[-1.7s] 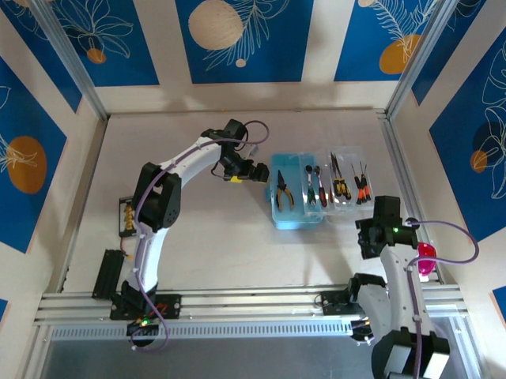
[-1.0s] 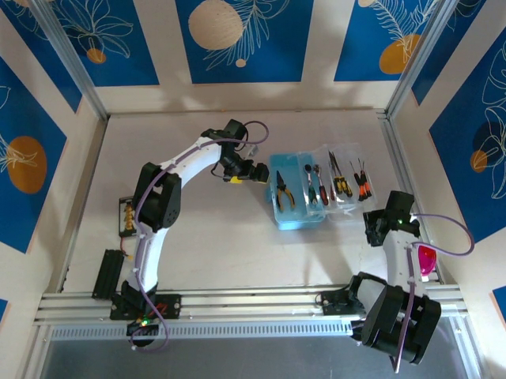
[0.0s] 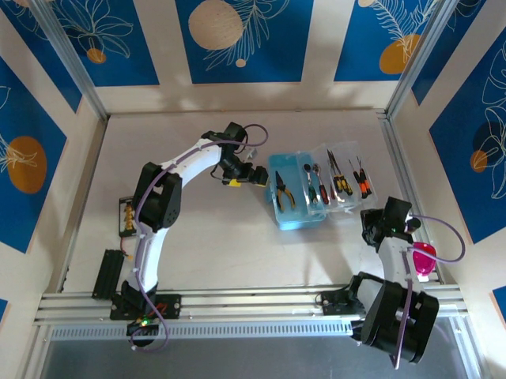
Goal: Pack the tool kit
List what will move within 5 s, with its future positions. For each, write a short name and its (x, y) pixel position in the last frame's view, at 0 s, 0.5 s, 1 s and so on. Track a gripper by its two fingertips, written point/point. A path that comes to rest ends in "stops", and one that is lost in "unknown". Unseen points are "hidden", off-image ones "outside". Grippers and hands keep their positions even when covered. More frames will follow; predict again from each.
blue toolbox with clear lid: (319, 186) (319, 187) (318, 191) (316, 189) (311, 186) (303, 187) (294, 189) (295, 190) (295, 190) (295, 190) (281, 193)
robot's left gripper: (241, 186)/(264, 186) (241, 187)/(263, 187) (242, 189)/(264, 189) (243, 190)/(265, 189) (244, 189)/(266, 188) (244, 188)/(266, 187) (246, 186)/(268, 186) (228, 187)/(250, 186) (232, 193)/(249, 210) (243, 190)/(258, 210) (247, 194)/(261, 215)
robot's right gripper: (366, 217)/(367, 226) (365, 217)/(365, 218) (365, 222)/(365, 223) (366, 214)/(366, 214) (353, 203)/(353, 203) (332, 204)/(333, 204) (300, 208)/(307, 210) (297, 189)/(326, 203) (296, 170)/(323, 177) (288, 173)/(313, 177) (274, 175)/(299, 178)

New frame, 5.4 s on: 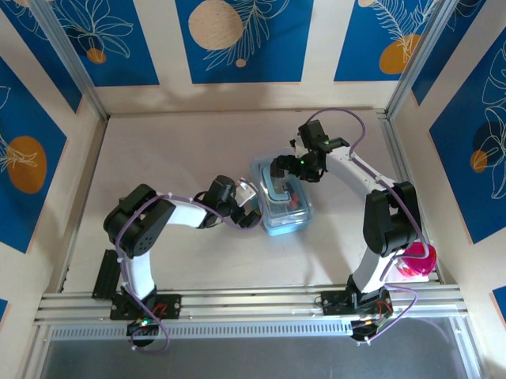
robot's left gripper: (244, 195)/(259, 214) (236, 190)/(254, 208) (229, 189)/(248, 206) (227, 185)/(247, 202) (223, 182)/(244, 199) (216, 180)/(237, 195) (216, 171)/(238, 186) (218, 173)/(240, 188) (225, 178)/(245, 190) (227, 182)/(246, 191) (230, 183)/(247, 191)

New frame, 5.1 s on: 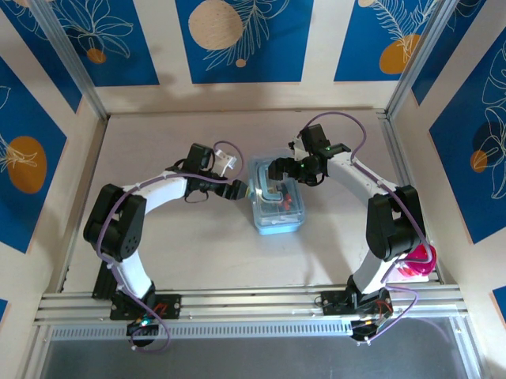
robot's left gripper: (231, 184)/(247, 191) (238, 191)/(247, 195) (239, 195)/(246, 198) (237, 192)/(244, 194) (237, 191)/(243, 192) (238, 192)/(243, 193) (236, 193)/(241, 194) (234, 197)/(240, 198) (237, 191)/(244, 192) (239, 190)/(245, 191) (241, 192)/(247, 192)

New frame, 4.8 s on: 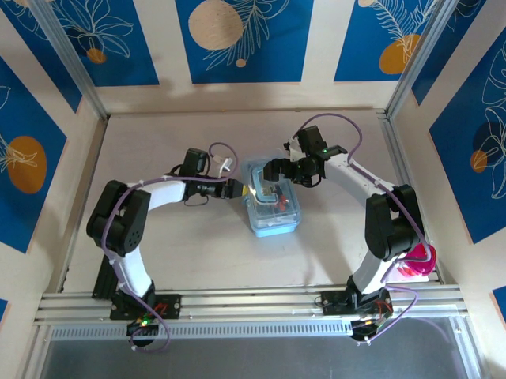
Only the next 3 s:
robot's left gripper: (241, 192)/(247, 192) (242, 192)/(248, 192) (245, 191)/(249, 189) (213, 149)/(231, 152) (148, 183)/(176, 182) (133, 177)/(161, 173) (143, 185)/(170, 184)
robot's right gripper: (266, 178)/(289, 181) (266, 178)/(288, 181) (267, 174)/(289, 180) (307, 144)/(330, 151) (321, 183)/(347, 182) (322, 176)/(347, 176) (321, 175)/(346, 175)

